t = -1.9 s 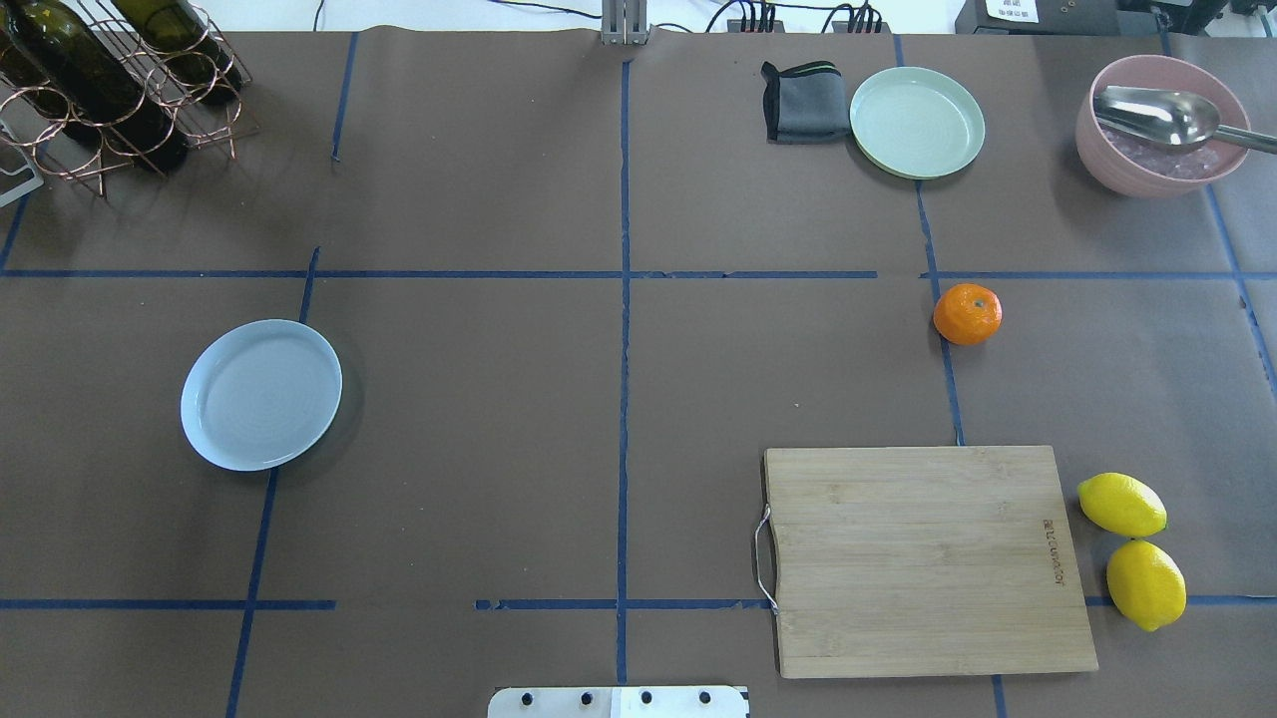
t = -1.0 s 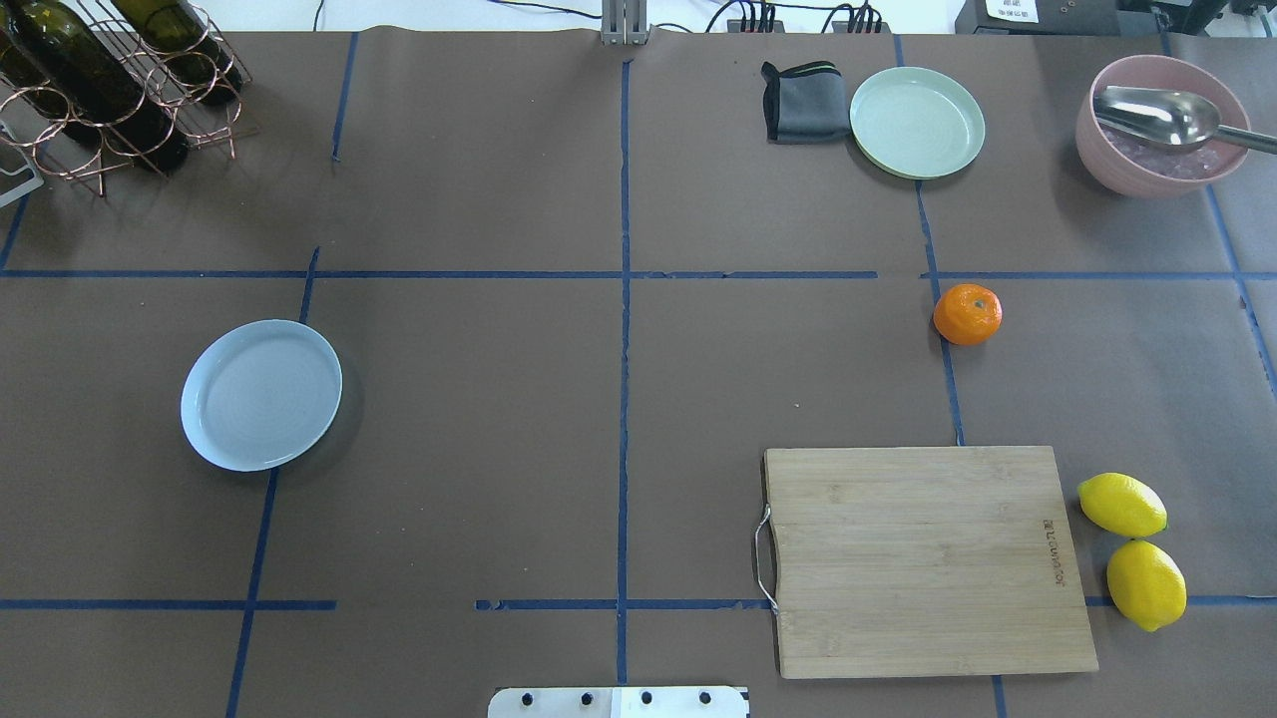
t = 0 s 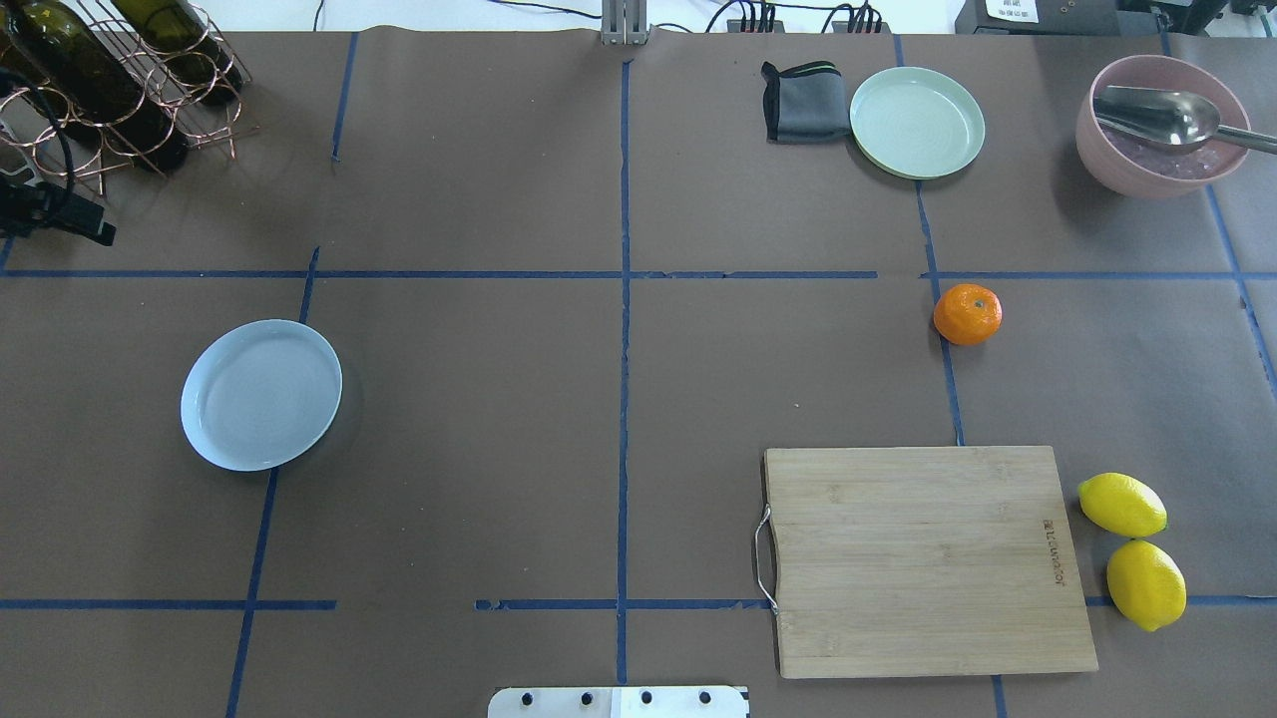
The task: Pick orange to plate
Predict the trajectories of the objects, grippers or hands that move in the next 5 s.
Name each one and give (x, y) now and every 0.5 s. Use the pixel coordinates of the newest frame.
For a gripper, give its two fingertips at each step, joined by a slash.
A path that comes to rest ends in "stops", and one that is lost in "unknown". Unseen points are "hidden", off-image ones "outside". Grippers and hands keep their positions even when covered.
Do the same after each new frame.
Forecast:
light blue plate: (261, 395) (261, 395) (261, 395) (261, 395) (261, 395) (261, 395) (261, 395) (271, 387) (285, 326) (400, 252) (518, 290)
robot's left gripper: (32, 231)/(107, 240) (95, 321)/(167, 322) (124, 369)/(196, 370) (143, 380)/(213, 382) (153, 384)/(216, 387) (163, 387)/(218, 390) (187, 390)/(204, 391) (199, 381)/(201, 381) (189, 320)/(192, 320) (313, 247)/(316, 247) (467, 327)/(469, 327)
robot's right gripper: outside outside outside outside outside outside outside outside outside (1260, 185)/outside (1194, 200)/(1272, 202)

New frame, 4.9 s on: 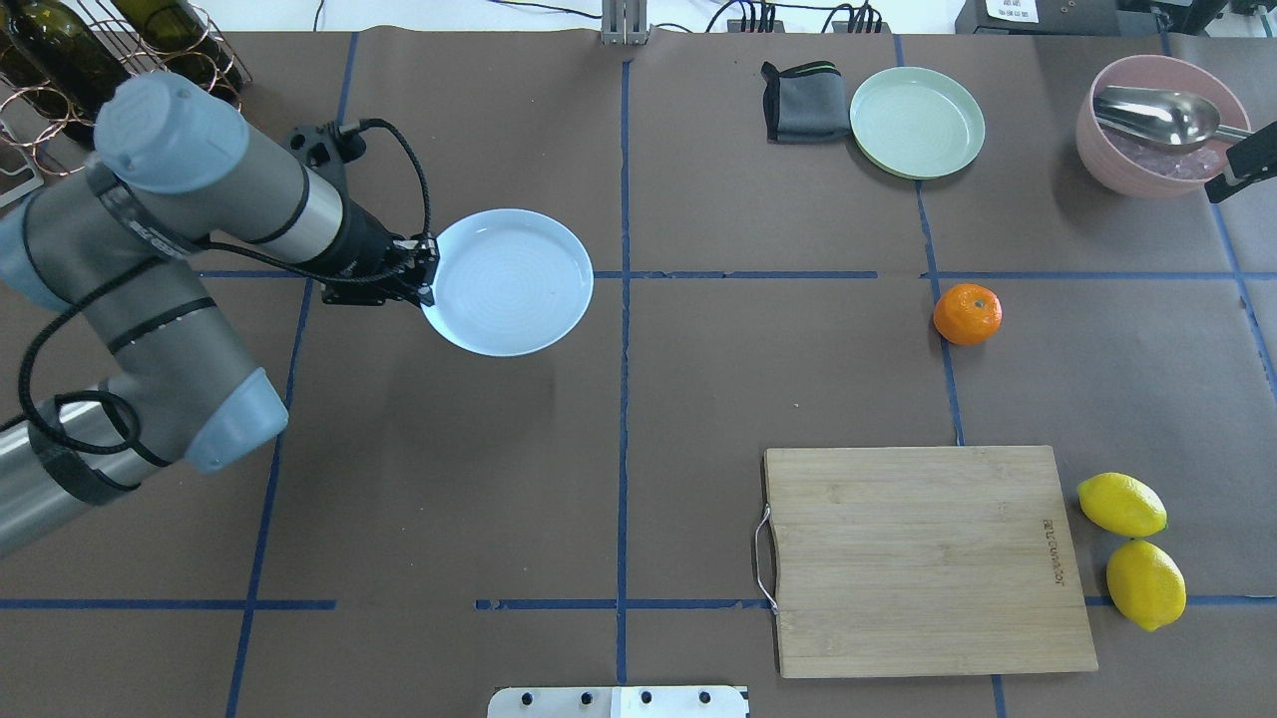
light blue plate: (507, 281) (547, 314) (587, 346) (625, 377) stops
orange: (968, 313) (968, 313) (968, 313) (968, 313) (968, 313) (968, 313) (968, 313) (963, 310) (899, 311) (803, 317) (711, 330)
robot's left gripper: (427, 300)/(429, 299) (538, 376)/(540, 375) (538, 395)/(553, 387) (476, 353)/(540, 322) (374, 304)/(448, 284) (349, 297)/(425, 280) (346, 298)/(422, 281) (345, 299)/(421, 282) (300, 279)/(376, 279) (173, 227)/(254, 243) (127, 205)/(211, 220)
robot's right gripper: (1212, 195)/outside (1153, 204)/(1230, 210) (1113, 218)/(1189, 225) (1055, 248)/(1130, 247) (970, 273)/(1040, 263) (940, 297)/(1007, 283) (936, 318)/(1003, 304) (935, 325)/(987, 314) (904, 297)/(956, 285) (800, 299)/(855, 291) (670, 337)/(727, 330)

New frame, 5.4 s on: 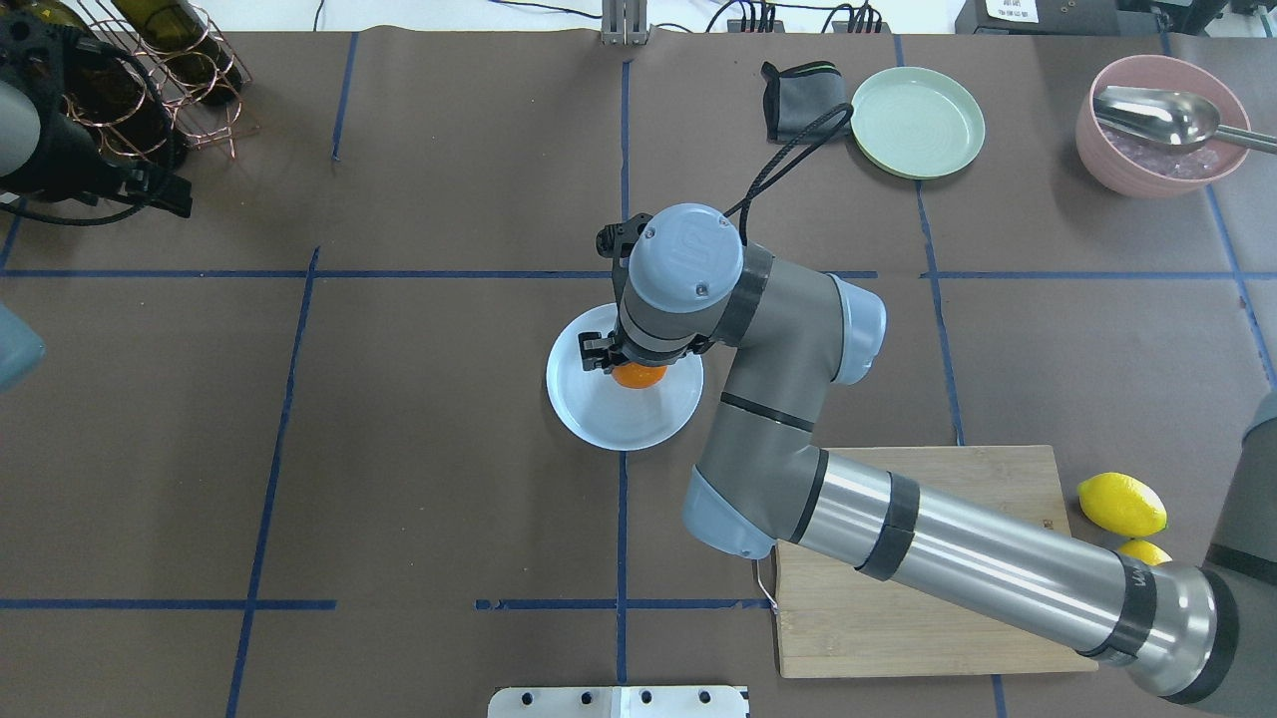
robot's left gripper: (97, 195)/(184, 208) (2, 200)/(93, 215) outside outside outside outside stops
robot's right gripper: (613, 363)/(669, 355) (599, 366)/(658, 357) (628, 324)/(705, 314) (819, 237)/(901, 225) (1091, 173)/(1165, 157) outside outside outside outside outside outside

